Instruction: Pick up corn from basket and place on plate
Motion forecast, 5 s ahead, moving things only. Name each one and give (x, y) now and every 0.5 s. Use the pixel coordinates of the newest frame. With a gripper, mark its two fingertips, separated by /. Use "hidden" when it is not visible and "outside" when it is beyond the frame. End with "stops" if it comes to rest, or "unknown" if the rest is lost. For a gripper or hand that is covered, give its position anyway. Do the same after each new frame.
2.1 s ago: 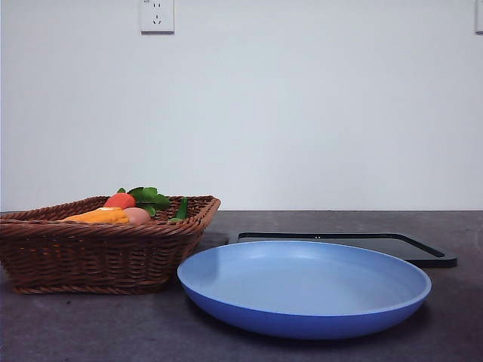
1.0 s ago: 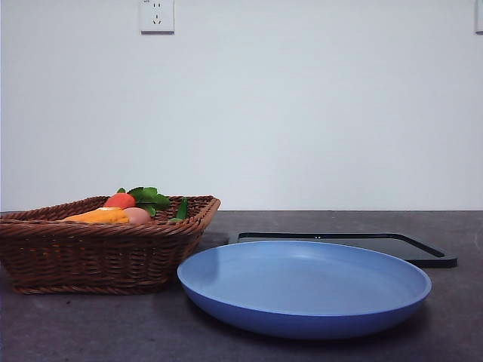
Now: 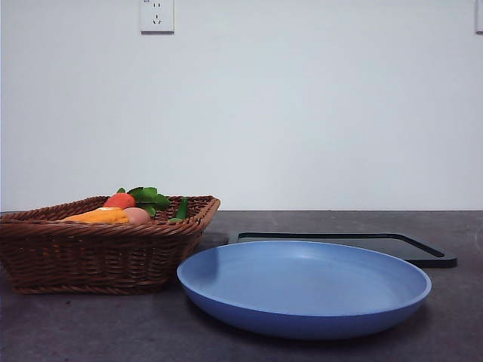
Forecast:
blue plate: (304, 290) (304, 290) (304, 290) (302, 290) (329, 260) (367, 181) (384, 124) (385, 121) (375, 137) (324, 196) (310, 182)
orange-yellow corn cob: (91, 225) (91, 225) (91, 225) (91, 225) (91, 225) (91, 225) (90, 225) (88, 222) (105, 178) (231, 83) (276, 132)
left gripper: outside outside outside outside (0, 45)/(21, 29) (33, 105)/(71, 90) (67, 187)/(121, 180) (76, 226)/(128, 229) (106, 176)/(150, 179) (222, 81)/(276, 72) (271, 129)/(326, 124)
right gripper: outside outside (392, 196)/(434, 220) (382, 274)/(406, 284) (409, 238)/(422, 242) (448, 151)/(460, 158) (472, 100)/(481, 108) (474, 97)/(481, 105) (461, 117)/(472, 124) (407, 193)/(416, 197) (395, 180)/(405, 185)

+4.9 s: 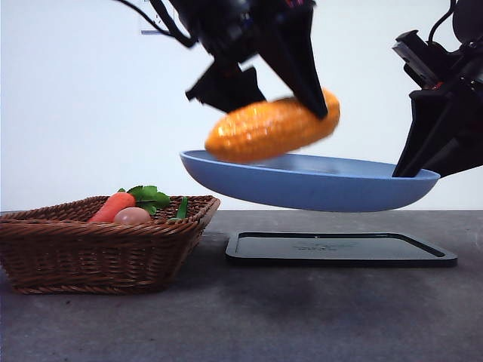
blue plate: (310, 182) (310, 181) (317, 180) (319, 180) (327, 213) (333, 234) stops
orange-yellow corn cob: (273, 127) (286, 153) (340, 161) (350, 169) (352, 205) (348, 225) (343, 225) stops
left gripper: (271, 123)/(324, 118) (271, 148)/(333, 145) (215, 40)/(273, 41) outside outside outside outside outside outside outside outside
right gripper: (395, 180)/(405, 186) (395, 180)/(405, 185) (400, 181)/(408, 185) (392, 179)/(399, 183) (394, 208)/(401, 213) (390, 227)/(411, 240) (418, 133)/(449, 152) outside outside outside outside

